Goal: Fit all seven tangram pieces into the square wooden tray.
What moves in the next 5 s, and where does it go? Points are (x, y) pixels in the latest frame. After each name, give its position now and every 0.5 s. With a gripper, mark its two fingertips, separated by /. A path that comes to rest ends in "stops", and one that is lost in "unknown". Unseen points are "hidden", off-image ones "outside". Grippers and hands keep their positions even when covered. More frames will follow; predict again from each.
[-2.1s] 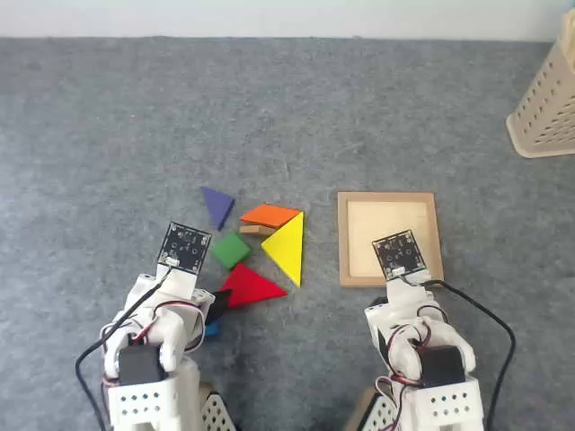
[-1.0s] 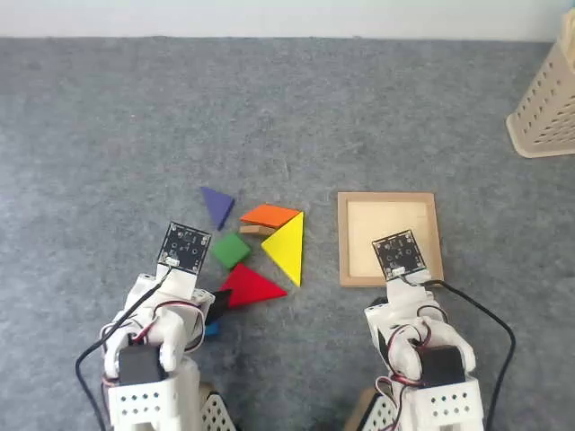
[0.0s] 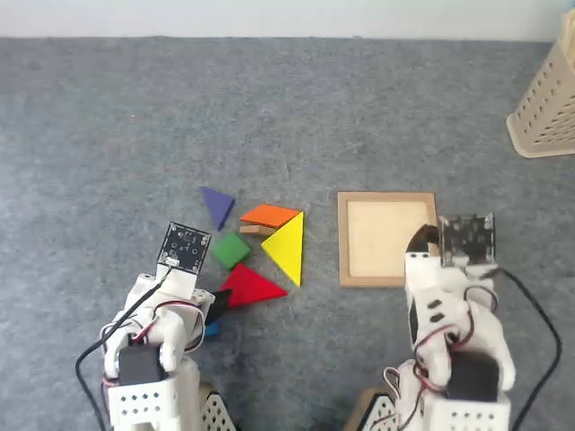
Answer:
right gripper: (427, 224)/(435, 226) (355, 236)/(363, 235) (284, 248)/(290, 244) (290, 247)/(297, 244) (280, 250)/(301, 243) (277, 253)/(302, 241) (278, 255)/(305, 239) (279, 258)/(307, 237) (284, 260)/(311, 240) (287, 267)/(313, 245) (285, 267)/(310, 244)

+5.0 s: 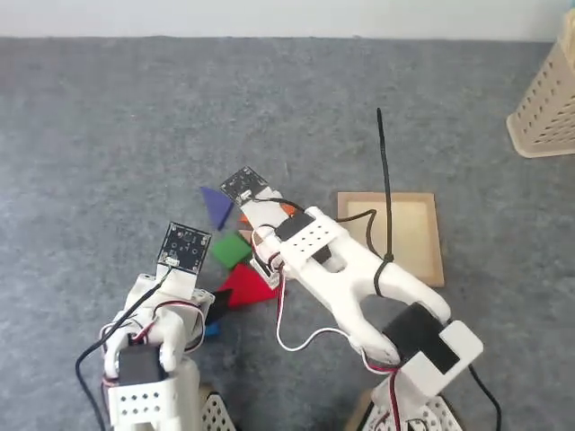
right gripper: (285, 267)/(310, 244) (285, 266)/(310, 244) (285, 267)/(309, 245) (290, 261)/(314, 240) (316, 252)/(339, 228) (357, 245)/(373, 216) (383, 239)/(388, 207) (392, 235)/(401, 204) (389, 233)/(410, 206) (392, 233)/(413, 209) (394, 232)/(417, 211)

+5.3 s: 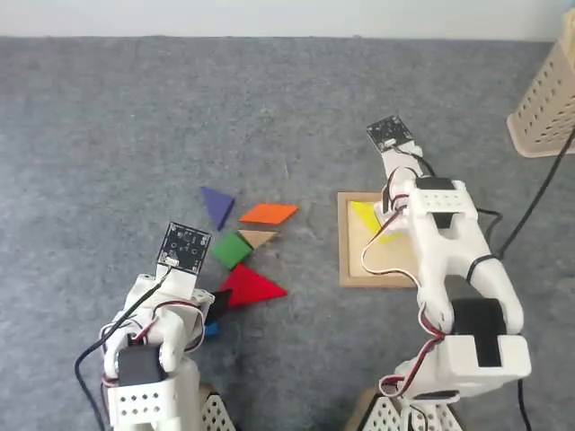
yellow large triangle: (385, 218) (386, 215) (385, 213) (378, 211) (371, 210) (362, 208) (349, 206) stops
square wooden tray: (389, 239) (389, 239) (388, 239) (382, 238) (377, 238) (368, 236) (353, 233) stops
right gripper: (395, 232)/(420, 213) (396, 221)/(421, 204) (393, 215)/(418, 200) (371, 228)/(396, 213) (348, 242)/(374, 226) (326, 251)/(353, 235) (311, 247)/(338, 232) (316, 245)/(345, 231) (288, 268)/(314, 247) (280, 293)/(302, 269) (280, 300)/(301, 276)

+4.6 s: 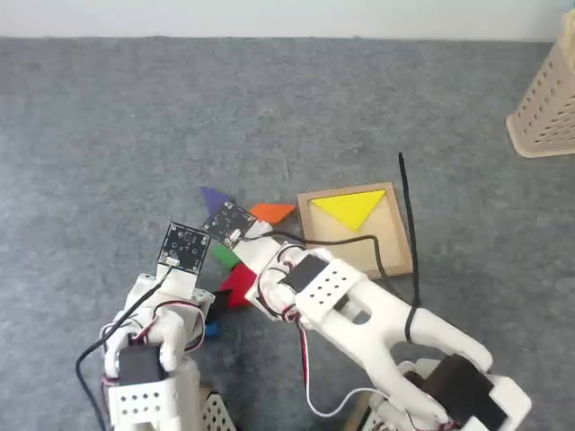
yellow large triangle: (351, 205) (351, 205) (351, 205) (353, 204) (359, 203) (359, 203) (362, 202) stops
red large triangle: (247, 288) (247, 288) (246, 287) (247, 283) (252, 279) (252, 279) (266, 263) (267, 262) (267, 262) (270, 260) (272, 260)
square wooden tray: (355, 233) (355, 233) (355, 233) (357, 233) (364, 230) (364, 230) (367, 229) (372, 227) stops
right gripper: (279, 297)/(301, 273) (280, 302)/(302, 277) (280, 303)/(302, 278) (281, 291)/(304, 268) (293, 275)/(318, 255) (279, 287)/(302, 267) (296, 267)/(321, 249) (303, 255)/(329, 239) (277, 259)/(304, 246) (279, 260)/(306, 247) (285, 254)/(314, 243)

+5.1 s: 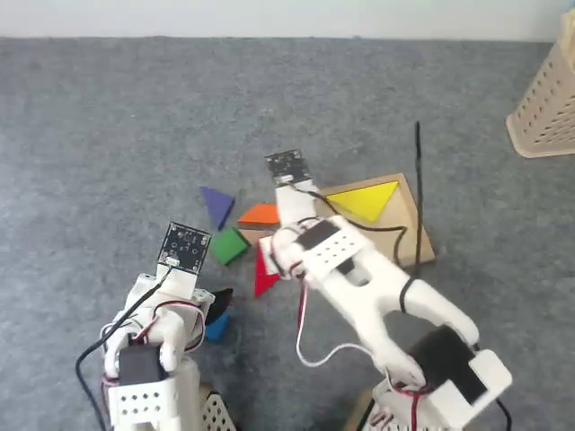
red large triangle: (272, 260) (272, 260) (272, 260) (272, 260) (275, 264) (283, 272) (285, 280) (284, 285) (287, 289) stops
right gripper: (287, 252)/(315, 242) (271, 251)/(301, 245) (271, 246)/(302, 251) (268, 249)/(297, 251) (267, 242)/(296, 245) (276, 246)/(305, 246) (275, 254)/(304, 252) (269, 263)/(298, 257) (268, 268)/(297, 263) (286, 261)/(314, 254) (292, 274)/(318, 262)

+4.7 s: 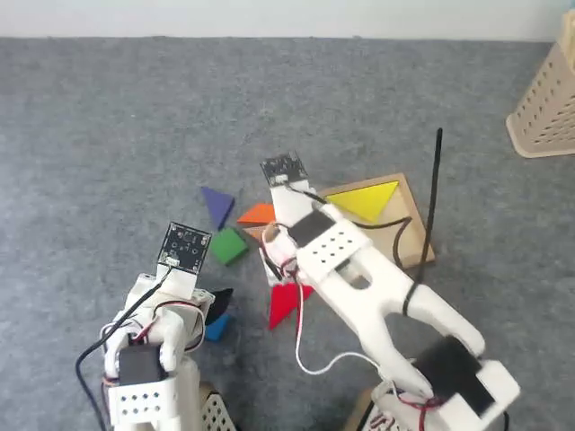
red large triangle: (287, 291) (287, 291) (286, 289) (287, 282) (290, 277) (290, 277) (289, 277) (290, 278) (295, 283) (302, 289) (305, 293)
right gripper: (290, 261)/(317, 252) (294, 282)/(319, 269) (293, 292)/(317, 276) (286, 277)/(311, 261) (281, 260)/(308, 247) (276, 259)/(304, 253) (272, 257)/(301, 258) (271, 257)/(299, 259) (272, 264)/(301, 263) (275, 269)/(302, 259) (278, 275)/(302, 258)

